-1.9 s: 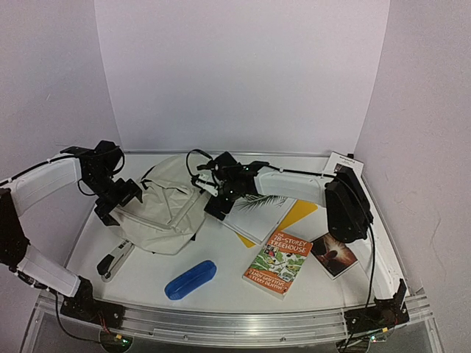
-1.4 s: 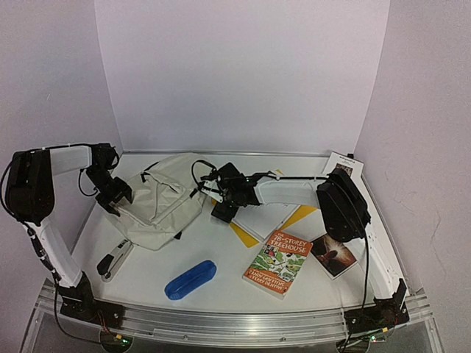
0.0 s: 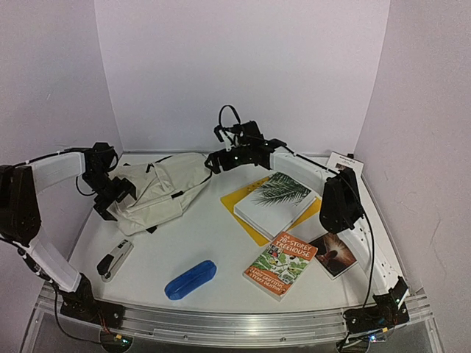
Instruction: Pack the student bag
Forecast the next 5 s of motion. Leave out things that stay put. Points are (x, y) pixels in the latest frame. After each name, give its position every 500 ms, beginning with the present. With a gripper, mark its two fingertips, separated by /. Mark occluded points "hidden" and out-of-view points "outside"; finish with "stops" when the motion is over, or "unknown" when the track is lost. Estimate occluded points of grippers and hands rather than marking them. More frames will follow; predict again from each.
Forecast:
robot's left gripper: (117, 218)/(135, 198) (127, 210)/(139, 197) (133, 204)/(136, 200) (136, 202)/(137, 201) (136, 201)/(136, 200) (136, 202)/(136, 202) (137, 200)/(137, 200) (135, 201)/(136, 201) (135, 201)/(135, 201) (127, 203)/(127, 203) (119, 186)/(129, 177)
robot's right gripper: (201, 168)/(219, 161) (202, 168)/(214, 174) (213, 185)/(213, 185) (225, 170)/(240, 171) (174, 199)/(187, 182) (171, 211)/(185, 196) (173, 218)/(185, 205) (173, 204)/(180, 197) (181, 207)/(181, 207) (203, 189)/(203, 189) (202, 188)/(202, 188)

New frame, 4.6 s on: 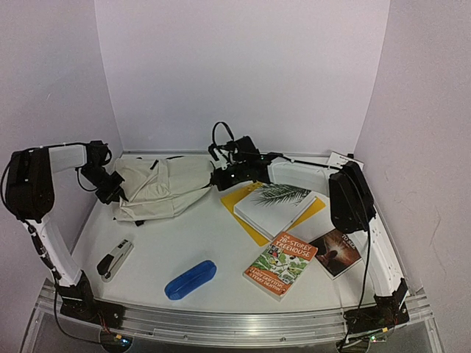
cream backpack: (160, 188) (162, 183) (162, 184) (163, 184) (168, 184) (168, 184) (169, 185) (184, 187) (187, 191) (175, 191) (177, 191)
robot's left gripper: (125, 200)/(126, 200) (113, 180)/(129, 165) (159, 183)/(177, 176) (184, 188)/(198, 191) (188, 188)/(197, 191) (195, 184)/(206, 192) (198, 191)/(200, 193) (183, 194)/(185, 196) (178, 179)/(192, 194) (206, 180)/(216, 190) (208, 185)/(208, 185)
robot's right gripper: (208, 186)/(208, 186) (200, 187)/(200, 187) (199, 183)/(199, 183) (201, 182)/(201, 182) (207, 182)/(207, 182) (208, 182)/(208, 182) (213, 182)/(213, 182) (235, 167)/(235, 167) (225, 167)/(225, 167) (218, 169)/(218, 169) (226, 166)/(226, 166)

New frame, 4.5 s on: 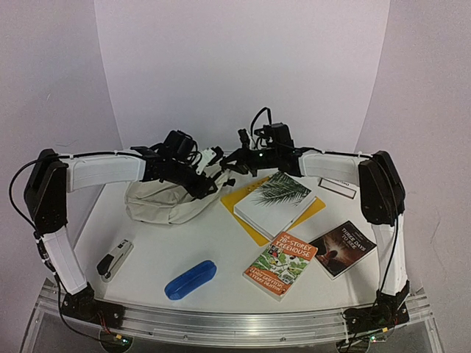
cream backpack: (174, 190) (177, 191) (181, 186) (181, 184) (178, 184) (177, 184) (180, 184) (184, 187) (187, 191) (185, 193) (183, 194)
robot's left gripper: (206, 180)/(216, 190) (208, 185)/(208, 185) (184, 190)/(185, 190) (175, 179)/(193, 196) (195, 186)/(211, 196) (201, 188)/(201, 188) (188, 187)/(188, 187) (175, 187)/(179, 190) (185, 166)/(204, 177) (211, 195)/(228, 207) (216, 204)/(216, 204)
robot's right gripper: (218, 169)/(218, 169) (226, 166)/(226, 166) (244, 166)/(244, 166) (227, 172)/(227, 172) (218, 171)/(218, 171) (224, 168)/(224, 168) (228, 175)/(228, 175) (226, 168)/(226, 168) (230, 176)/(230, 176) stops

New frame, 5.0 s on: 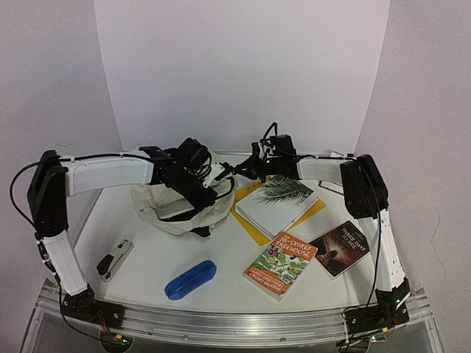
cream backpack: (183, 194) (176, 196) (181, 196) (186, 196) (183, 196) (181, 195) (178, 194) (174, 194) stops
robot's left gripper: (213, 204)/(213, 204) (196, 201)/(196, 201) (187, 205)/(194, 212) (193, 210)/(205, 223) (196, 212)/(204, 224) (186, 184)/(186, 184) (162, 178)/(163, 178) (148, 175)/(165, 170) (148, 193)/(170, 190) (146, 187)/(146, 187) (141, 198)/(149, 189)
robot's right gripper: (232, 174)/(232, 174) (223, 177)/(223, 177) (234, 181)/(234, 181) (235, 181)/(235, 181) (235, 182)/(235, 182) (230, 173)/(239, 183) (235, 167)/(244, 177) (217, 183)/(226, 188) (211, 170)/(219, 174) (208, 200)/(217, 202) (222, 191)/(234, 192)

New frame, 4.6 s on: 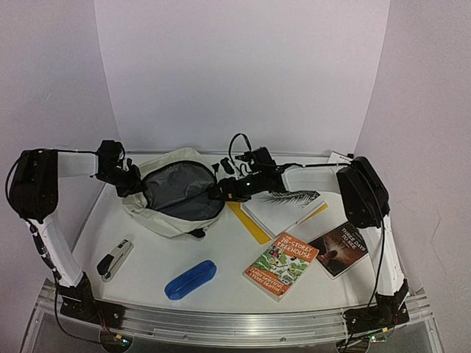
yellow folder: (274, 205) (274, 205) (274, 205) (274, 205) (274, 205) (274, 205) (274, 205) (272, 196) (270, 181) (266, 165) (270, 160)
white palm leaf book: (283, 204) (283, 204) (283, 204) (283, 204) (283, 204) (283, 204) (284, 203) (286, 200) (292, 199) (297, 205) (297, 207)
robot's left gripper: (147, 187)/(147, 187) (138, 197)/(149, 187) (179, 158)/(195, 151) (234, 196)/(247, 191) (230, 204)/(242, 199) (224, 206)/(236, 199) (225, 203)/(236, 197) (226, 198)/(232, 196) (222, 176)/(229, 174) (218, 160)/(225, 159) (214, 137)/(222, 137)
robot's right gripper: (208, 201)/(218, 203) (225, 188)/(238, 190) (280, 166)/(294, 168) (294, 164)/(306, 170) (287, 164)/(299, 169) (284, 168)/(294, 173) (278, 168)/(284, 173) (283, 161)/(286, 164) (285, 140)/(287, 142) (287, 128)/(288, 130) (291, 104)/(291, 106)

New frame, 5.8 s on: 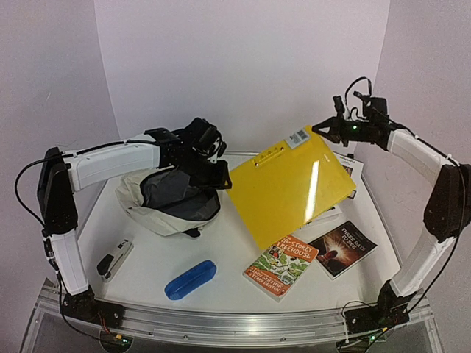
yellow folder: (289, 185) (282, 200) (275, 215) (272, 222) (270, 217) (266, 205) (262, 192) (259, 177) (262, 162) (267, 150) (267, 151)
robot's left gripper: (224, 186)/(232, 186) (218, 196)/(234, 192) (213, 215)/(230, 208) (221, 218)/(237, 210) (218, 220)/(235, 211) (228, 204)/(232, 202) (227, 166)/(227, 166) (221, 146)/(221, 146) (225, 129)/(225, 129) (223, 122)/(224, 121) (184, 130)/(199, 109)
robot's right gripper: (309, 131)/(309, 131) (300, 185)/(301, 186) (296, 187)/(305, 193) (297, 192)/(303, 196) (297, 192)/(302, 196) (298, 192)/(301, 195) (304, 165)/(307, 173) (318, 146)/(318, 159) (315, 153)/(311, 165) (313, 142)/(312, 143) (319, 122)/(319, 122)

